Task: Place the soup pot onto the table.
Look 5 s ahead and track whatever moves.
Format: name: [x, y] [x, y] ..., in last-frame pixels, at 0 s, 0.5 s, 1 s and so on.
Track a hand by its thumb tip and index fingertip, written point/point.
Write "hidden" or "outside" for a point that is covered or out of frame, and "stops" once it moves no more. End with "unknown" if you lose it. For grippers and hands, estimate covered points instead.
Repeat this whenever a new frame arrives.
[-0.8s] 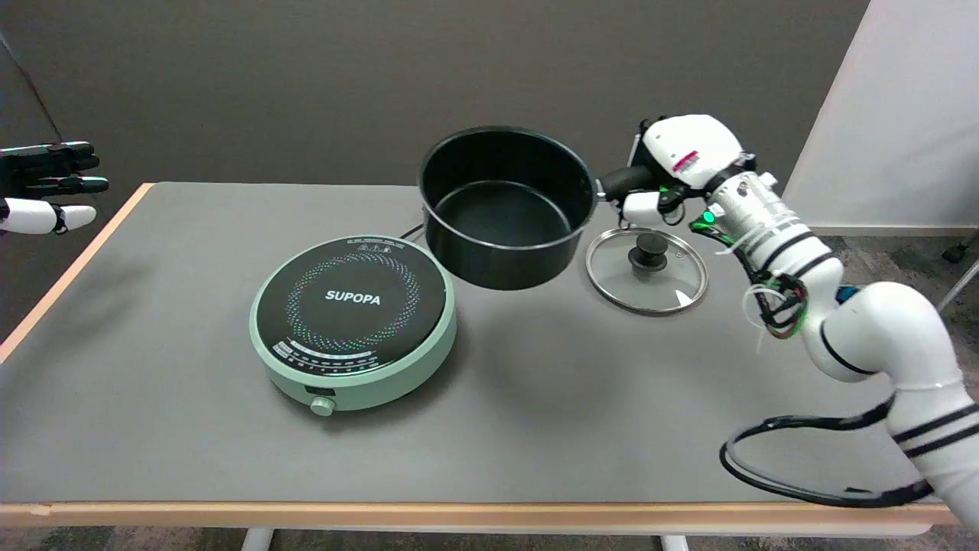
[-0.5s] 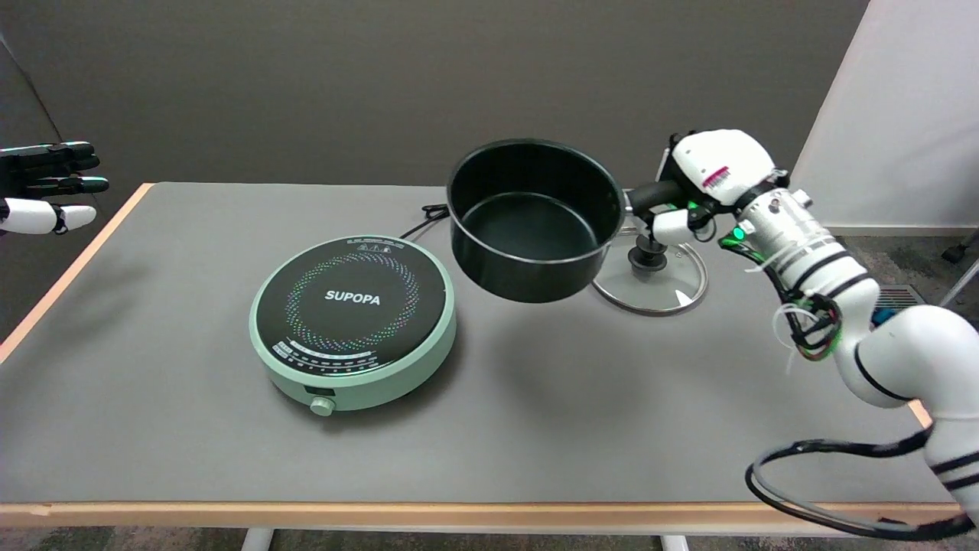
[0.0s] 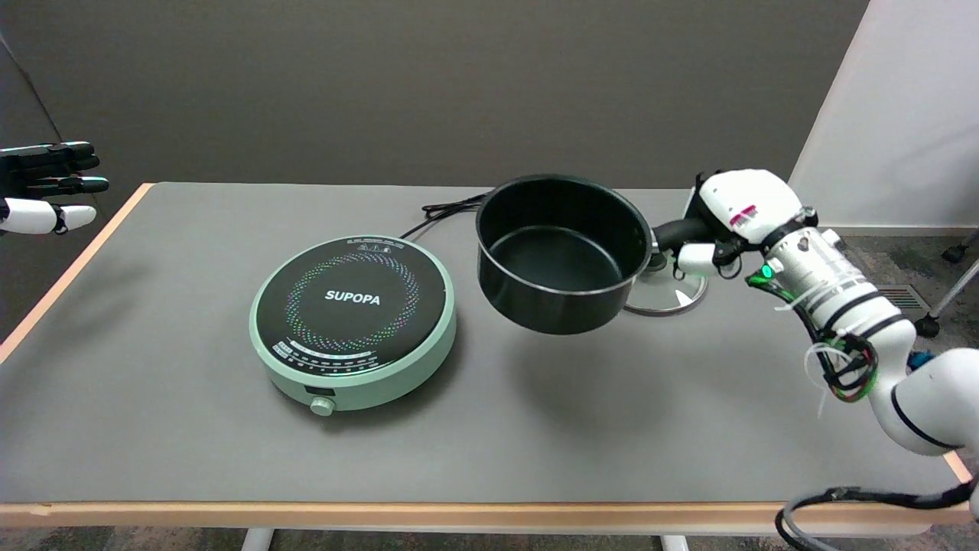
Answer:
black soup pot with handle: [574, 253] [572, 290] [570, 326] [568, 342] [588, 330] [616, 329] [609, 342] [594, 341] [592, 339] [590, 354] [584, 357]
right robot hand: [668, 251]/[687, 228] [665, 292]/[682, 269] [661, 334]/[678, 310] [659, 350]/[676, 326] [682, 342]/[700, 319] [714, 347]/[734, 323] [709, 352]/[730, 324] [692, 332]/[707, 305] [681, 315]/[689, 288] [670, 318]/[671, 291] [661, 323]/[658, 295]

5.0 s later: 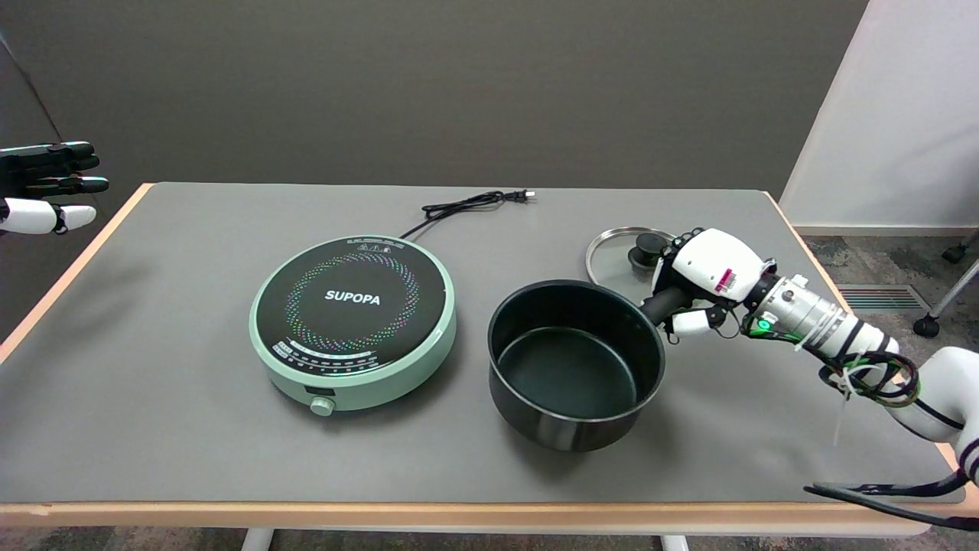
right robot hand: [661, 323]/[658, 295] [652, 328]/[646, 299] [649, 327]/[644, 299] [649, 326]/[645, 298] [647, 331]/[646, 302] [646, 336]/[643, 307] [643, 337]/[636, 304] [647, 341]/[620, 281] [658, 346]/[612, 259] [691, 355]/[641, 260] [742, 335]/[708, 228]

